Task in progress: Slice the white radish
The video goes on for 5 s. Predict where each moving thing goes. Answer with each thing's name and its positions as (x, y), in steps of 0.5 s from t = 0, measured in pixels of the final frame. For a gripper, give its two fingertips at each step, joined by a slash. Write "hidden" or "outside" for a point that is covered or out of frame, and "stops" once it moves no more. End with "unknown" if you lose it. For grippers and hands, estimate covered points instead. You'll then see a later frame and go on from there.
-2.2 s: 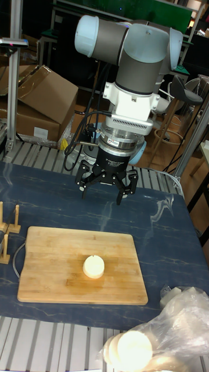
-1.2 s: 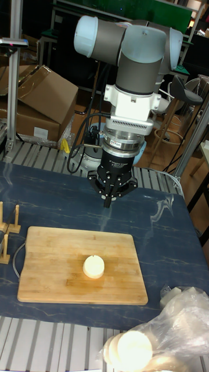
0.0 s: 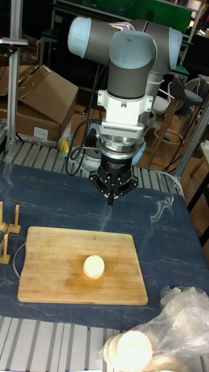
black two-finger gripper: (109, 205)/(112, 205) (110, 205)/(112, 206) (109, 205)/(111, 206) (106, 205)/(109, 205) (100, 204)/(102, 205) (87, 204)/(89, 205) (73, 204)/(76, 205) (65, 205)/(67, 205) (50, 206)/(53, 207) (35, 208)/(38, 208) (22, 209)/(24, 209)

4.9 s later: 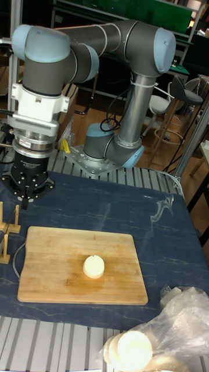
black two-finger gripper: (23, 209)/(25, 209) (17, 207)/(19, 208) (12, 209)/(20, 210) (6, 211)/(21, 213) (3, 217)/(18, 219) (1, 223)/(16, 225) (0, 230)/(12, 232) (0, 234)/(11, 236) (0, 237)/(11, 239) (0, 238)/(10, 240) (0, 239)/(8, 241)

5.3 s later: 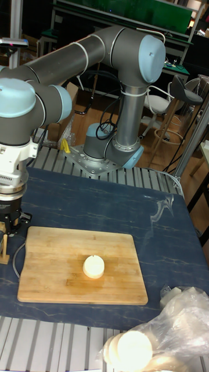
steel kitchen knife: (5, 233) (1, 236) (1, 234) hidden hidden hidden (25, 199) (51, 207) (78, 215) (95, 225) (106, 235)
black two-finger gripper: (0, 240)/(8, 242) (0, 241)/(1, 241) (0, 238)/(1, 238) (0, 218)/(1, 218) (0, 193)/(0, 194) (12, 192)/(13, 193) (26, 191)/(29, 191) (50, 199)/(54, 199) (75, 206)/(78, 207) (90, 215)/(93, 215) (100, 225)/(103, 225)

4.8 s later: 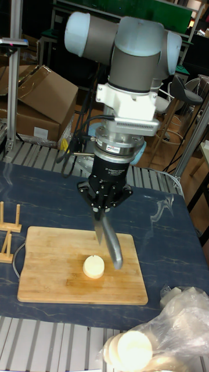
steel kitchen knife: (104, 230) (110, 243) (107, 249) (103, 257) (101, 258) (98, 259) (97, 261) (97, 268) (97, 271) stops
black two-finger gripper: (97, 220)/(101, 220) (104, 232)/(107, 233) (101, 239)/(104, 240) (98, 248)/(101, 248) (96, 249)/(99, 249) (94, 249)/(97, 250) (93, 252)/(96, 253) (92, 260)/(96, 260) (93, 263)/(96, 263) stops

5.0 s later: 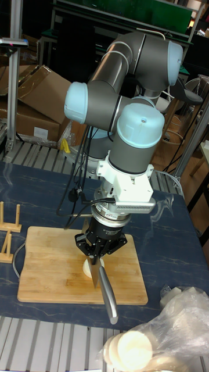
steel kitchen knife: (97, 272) (96, 274) (96, 276) (96, 277) (95, 279) (96, 279) (98, 278) (99, 277) (100, 277) (100, 278) (101, 279)
white radish piece: (94, 267) (94, 267) (93, 267) (93, 266) (93, 266) (94, 267) (97, 273) (98, 277) stops
black two-finger gripper: (93, 264)/(96, 265) (92, 266)/(96, 267) (92, 268)/(95, 268) (91, 269)/(95, 270) (91, 271)/(94, 271) (91, 272)/(94, 272) (93, 271)/(97, 271) (95, 270)/(98, 270) (95, 270)/(98, 271) (96, 271)/(99, 271) (97, 271)/(100, 272)

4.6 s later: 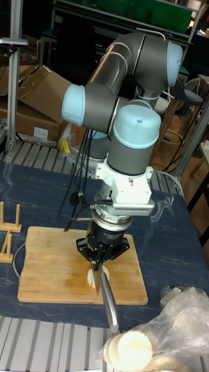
steel kitchen knife: (100, 278) (102, 279) (103, 280) (103, 281) (102, 283) (101, 285) (101, 286) (102, 287) (103, 285) (106, 280) (107, 277)
black two-finger gripper: (96, 271)/(99, 271) (97, 271)/(101, 272) (98, 272)/(102, 272) (99, 273)/(102, 273) (98, 275)/(101, 275) (97, 277)/(100, 277) (97, 278)/(100, 278) (97, 278)/(101, 278) (98, 276)/(102, 277) (101, 272)/(104, 272) (102, 269)/(105, 269)

